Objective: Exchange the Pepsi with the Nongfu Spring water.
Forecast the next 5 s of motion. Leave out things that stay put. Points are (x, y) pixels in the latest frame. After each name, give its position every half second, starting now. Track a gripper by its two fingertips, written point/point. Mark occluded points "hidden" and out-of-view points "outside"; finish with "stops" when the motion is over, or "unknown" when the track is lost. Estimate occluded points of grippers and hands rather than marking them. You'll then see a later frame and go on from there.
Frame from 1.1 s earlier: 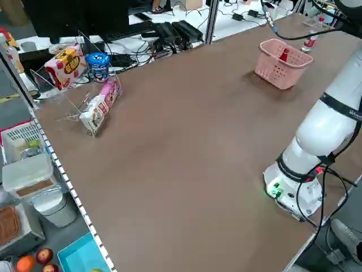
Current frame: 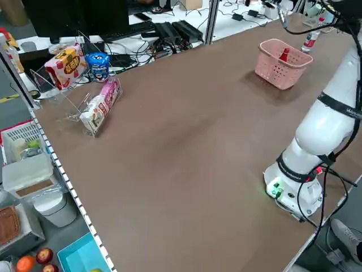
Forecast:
red cola bottle: (281, 63) (281, 63) (281, 63) (281, 63) (281, 63) (283, 53) (287, 37) (260, 27) (229, 40) (214, 60) (210, 83)
clear water bottle with red cap: (312, 37) (312, 37) (312, 37) (312, 37) (312, 37) (312, 37) (312, 37) (313, 37) (312, 27) (305, 27) (296, 34)
left gripper: outside outside (282, 48)/(292, 45) (280, 52)/(289, 50) (281, 54)/(287, 53) (284, 42)/(289, 42) (290, 22)/(295, 23) (262, 11)/(268, 12) (227, 22)/(234, 22) (211, 43)/(218, 43) (208, 68)/(215, 67)
right gripper: outside outside outside outside outside outside outside outside (310, 11)/(321, 15) (305, 15)/(316, 19) (296, 22)/(307, 26)

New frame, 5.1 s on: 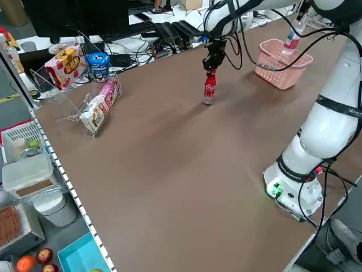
clear water bottle with red cap: (294, 36) (291, 46) (287, 56) (287, 57) (287, 59) (286, 60) stops
left gripper: (208, 73)/(215, 72) (204, 70)/(215, 67) (201, 67)/(214, 62) outside outside outside outside outside outside outside outside
right gripper: (295, 24)/(305, 27) (288, 39)/(300, 39) (281, 54)/(295, 51) (280, 53)/(296, 50) (280, 53)/(297, 48) outside outside outside outside outside outside

